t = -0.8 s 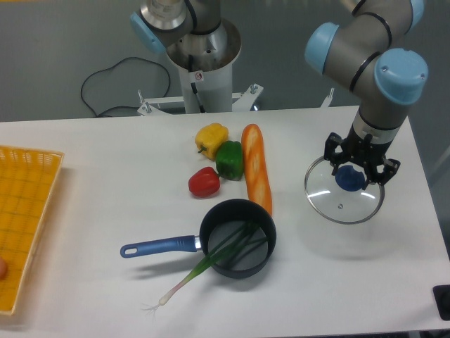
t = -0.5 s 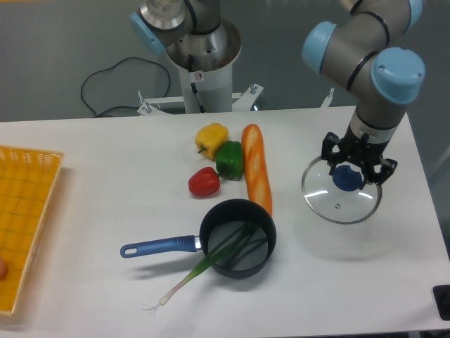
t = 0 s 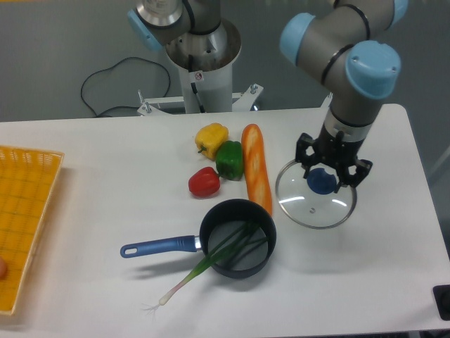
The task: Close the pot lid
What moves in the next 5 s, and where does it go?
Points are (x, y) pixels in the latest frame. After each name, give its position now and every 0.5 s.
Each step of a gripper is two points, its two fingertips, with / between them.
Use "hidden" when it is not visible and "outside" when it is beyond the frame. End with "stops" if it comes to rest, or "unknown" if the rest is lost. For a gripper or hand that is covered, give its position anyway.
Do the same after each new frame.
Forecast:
glass lid with blue knob: (316, 194) (291, 196) (274, 209) (257, 222) (240, 235) (238, 237) (236, 237) (234, 237) (234, 237) (236, 237) (241, 234)
gripper: (331, 187)/(315, 179) (304, 189)/(288, 181) (271, 197)/(254, 190) (257, 215)/(241, 209) (253, 227)/(237, 220) (250, 229)/(235, 223) (246, 228)/(231, 222) (243, 229)/(228, 222) (244, 229)/(228, 223) (246, 230)/(230, 223) (259, 230)/(234, 219)

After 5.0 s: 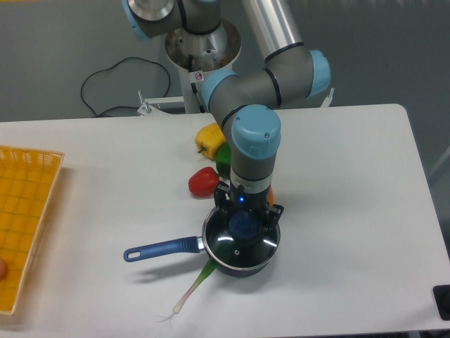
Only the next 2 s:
gripper: (259, 230)/(234, 219) (265, 231)/(229, 215) (264, 222)/(225, 206) (298, 208)/(262, 187) (374, 185)/(340, 160)

